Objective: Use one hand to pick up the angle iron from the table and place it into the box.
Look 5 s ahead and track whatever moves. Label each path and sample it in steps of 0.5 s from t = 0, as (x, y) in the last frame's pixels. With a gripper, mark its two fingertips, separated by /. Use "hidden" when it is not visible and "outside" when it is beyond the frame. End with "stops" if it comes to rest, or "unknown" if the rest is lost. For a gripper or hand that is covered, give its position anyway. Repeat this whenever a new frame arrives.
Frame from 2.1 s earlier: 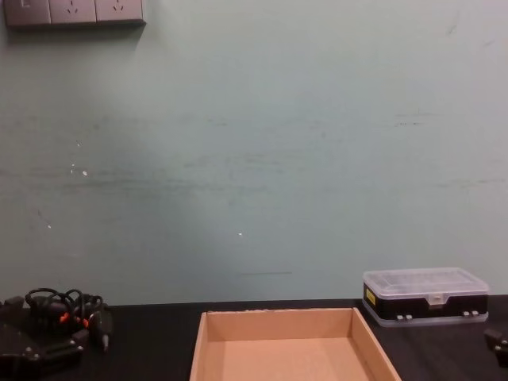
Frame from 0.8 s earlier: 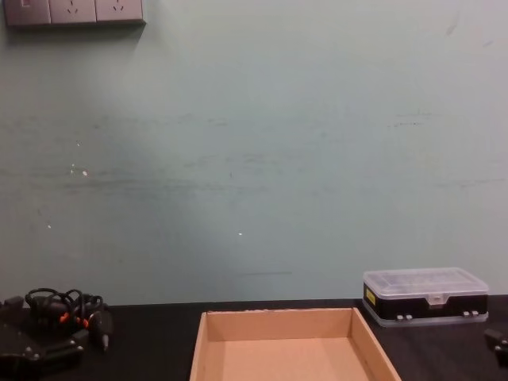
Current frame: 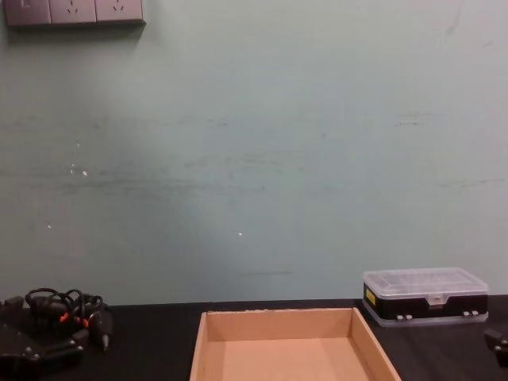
right gripper: (489, 339)/(506, 307) (486, 335)/(506, 303) (470, 289)/(506, 262) outside outside outside outside outside outside outside outside

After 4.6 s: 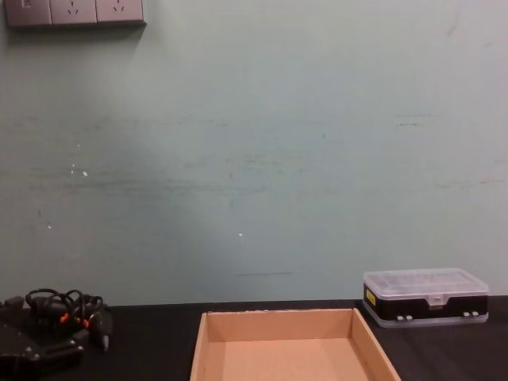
silver angle iron bracket: hidden hidden (449, 297) (433, 280) (395, 285) (371, 305) (359, 327) (347, 350) (349, 362) (355, 371) (360, 378)
right gripper: outside outside (457, 272)/(470, 263) (440, 256)/(452, 246) (402, 263)/(413, 255) (376, 285)/(387, 278) (363, 308)/(374, 301) (350, 330)/(361, 324) (353, 344)/(363, 338) (349, 339)/(378, 324) (347, 326)/(396, 302)

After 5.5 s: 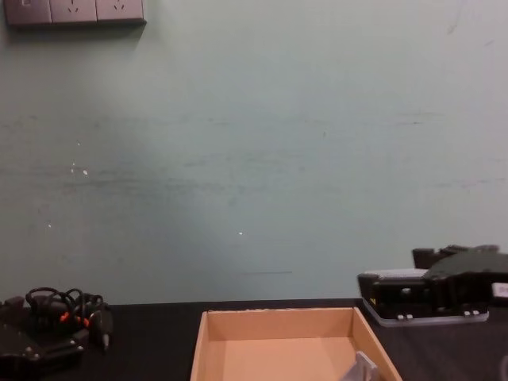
right gripper: (364, 287)/(417, 259) (378, 299)/(434, 262) (349, 352)/(409, 310) (329, 379)/(391, 345) outside outside outside outside outside outside outside

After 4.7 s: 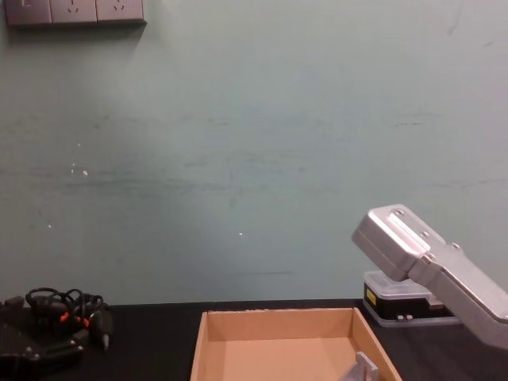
silver angle iron bracket: hidden (329, 349) (342, 302) (345, 285) (317, 314) (280, 335) (287, 362) (294, 367) (302, 373) (310, 378) (310, 378)
right gripper: outside (336, 329)/(350, 321) (350, 284)/(364, 276) (352, 268)/(366, 260) (324, 299)/(336, 291) (286, 321)/(297, 314) (292, 348)/(303, 341) (291, 353)/(314, 340) (290, 359)/(325, 339) (289, 364)/(336, 338) (293, 344)/(348, 315)

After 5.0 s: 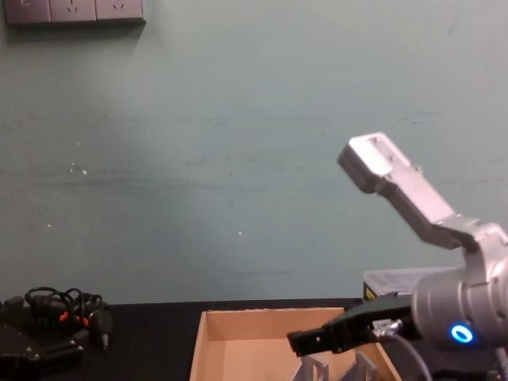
right gripper: (293, 344)/(348, 315) (317, 294)/(372, 261) (332, 343)/(381, 288) (352, 379)/(411, 379) outside outside outside outside outside outside outside

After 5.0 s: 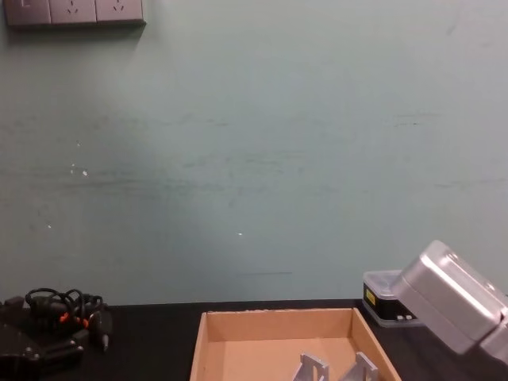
silver angle iron bracket: hidden hidden hidden (360, 351) (365, 331) (325, 325) (270, 335) (241, 351) (243, 362) hidden hidden
right gripper: outside outside outside (363, 359)/(400, 328) (366, 336)/(404, 308) (323, 328)/(359, 304) (265, 339)/(299, 316) (234, 354)/(267, 331) (235, 365)/(268, 343) (237, 372)/(273, 349) (237, 376)/(279, 351)

